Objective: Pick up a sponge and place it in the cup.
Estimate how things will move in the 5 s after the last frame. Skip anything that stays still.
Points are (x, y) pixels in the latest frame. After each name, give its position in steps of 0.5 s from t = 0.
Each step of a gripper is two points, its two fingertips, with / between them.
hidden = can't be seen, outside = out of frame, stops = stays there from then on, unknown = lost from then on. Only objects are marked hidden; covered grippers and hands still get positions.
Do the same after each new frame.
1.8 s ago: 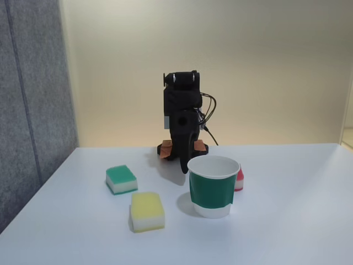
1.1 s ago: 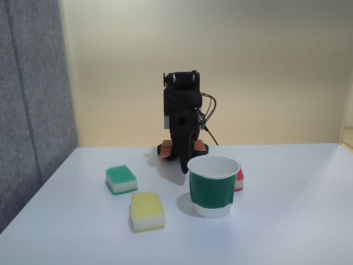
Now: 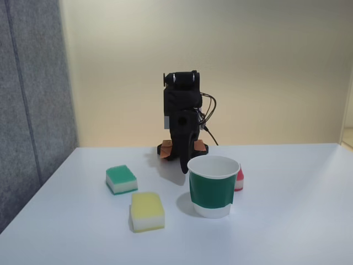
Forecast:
red and white sponge: (229, 177) (229, 177) (229, 177) (229, 177) (229, 177) (229, 177) hidden hidden hidden hidden (209, 150)
black robot gripper: (184, 172)/(185, 173) (184, 172)/(185, 173) (183, 171)/(185, 172) (183, 166)/(185, 167) (190, 157)/(192, 158) (223, 155)/(227, 157) (215, 160)/(248, 170) (213, 153)/(246, 160) (198, 162)/(230, 170) (192, 167)/(209, 174) (203, 150)/(211, 153)

